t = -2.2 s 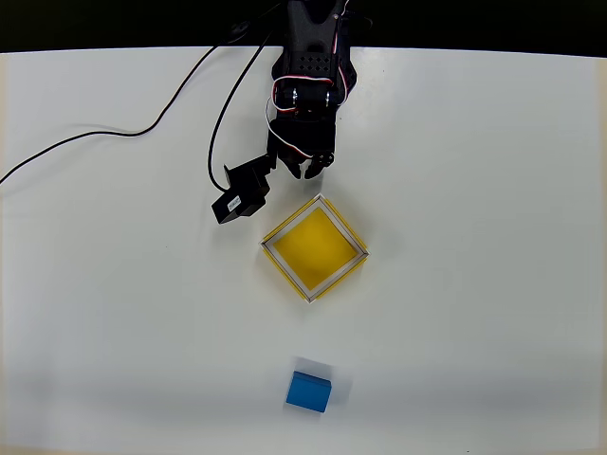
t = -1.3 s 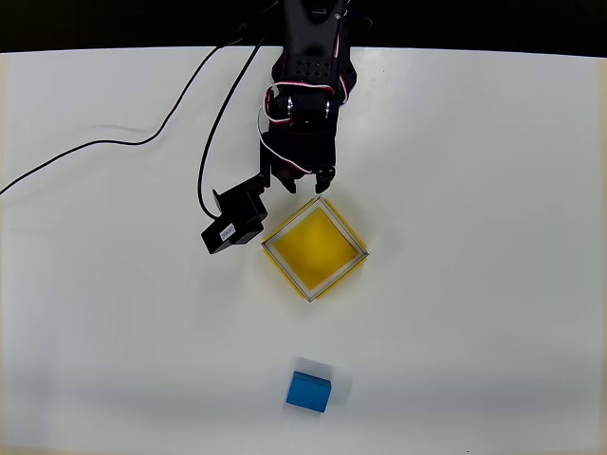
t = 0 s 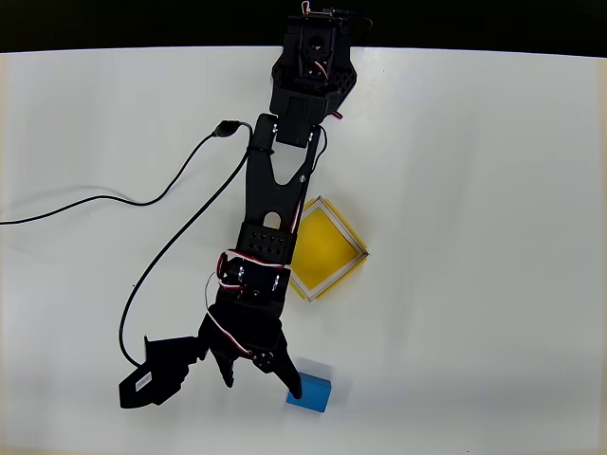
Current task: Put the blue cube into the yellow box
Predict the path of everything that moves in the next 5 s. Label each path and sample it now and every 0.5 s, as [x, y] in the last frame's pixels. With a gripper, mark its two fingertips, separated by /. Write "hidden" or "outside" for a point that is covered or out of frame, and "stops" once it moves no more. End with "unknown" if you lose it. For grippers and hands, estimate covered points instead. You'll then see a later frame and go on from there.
blue cube: [309, 391] [309, 391] [309, 391] [309, 391] [309, 391] [309, 391] [309, 391] [309, 391] [306, 393] [298, 393] [290, 394]
gripper: [233, 387]/[290, 405] [254, 401]/[307, 422] [265, 384]/[330, 411] [254, 377]/[322, 398] [253, 389]/[318, 410] [259, 393]/[325, 413] [268, 393]/[331, 411] [269, 392]/[327, 409] [269, 395]/[324, 410] [269, 391]/[321, 405] [266, 390]/[312, 401]

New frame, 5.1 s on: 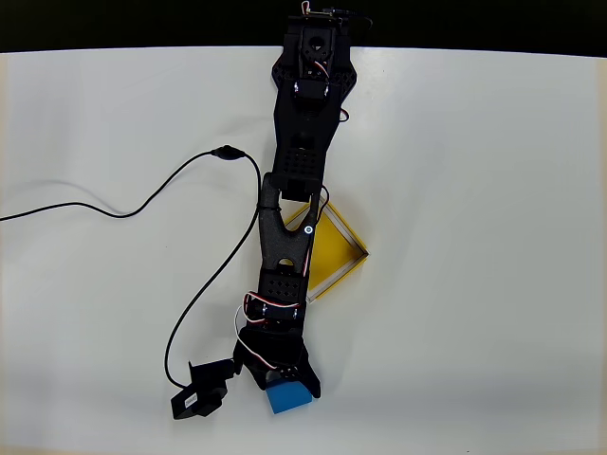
blue cube: [288, 394] [287, 396] [287, 398] [286, 399] [286, 399] [289, 399] [293, 400] [291, 401] [292, 393] [292, 392] [307, 372]
gripper: [266, 389]/[311, 400] [266, 388]/[308, 396] [267, 386]/[307, 394] [262, 384]/[304, 392] [260, 395]/[311, 401] [270, 406]/[319, 409] [270, 405]/[311, 408] [271, 402]/[309, 404] [271, 396]/[310, 398] [272, 388]/[311, 390] [271, 382]/[315, 384]

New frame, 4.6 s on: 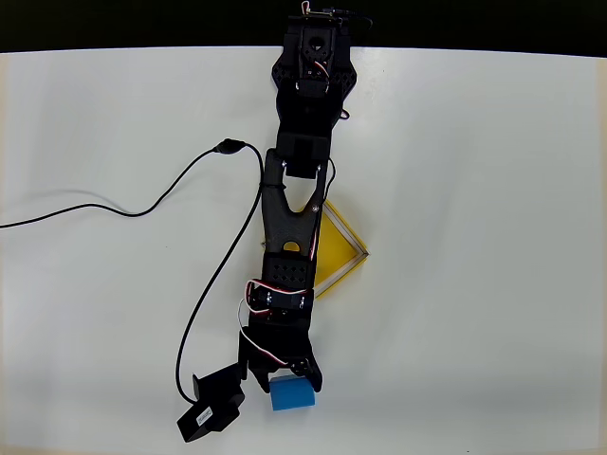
blue cube: [292, 392] [312, 365] [353, 317] [361, 270] [339, 260] [323, 251] [317, 238] [320, 234] stops
gripper: [271, 393]/[312, 394] [277, 373]/[322, 374] [329, 326]/[375, 318] [338, 279]/[381, 269] [314, 267]/[357, 261] [297, 257]/[338, 254] [292, 252]/[336, 250] [291, 261]/[330, 259] [307, 217]/[323, 216] [306, 169]/[306, 169] [299, 168]/[299, 168]

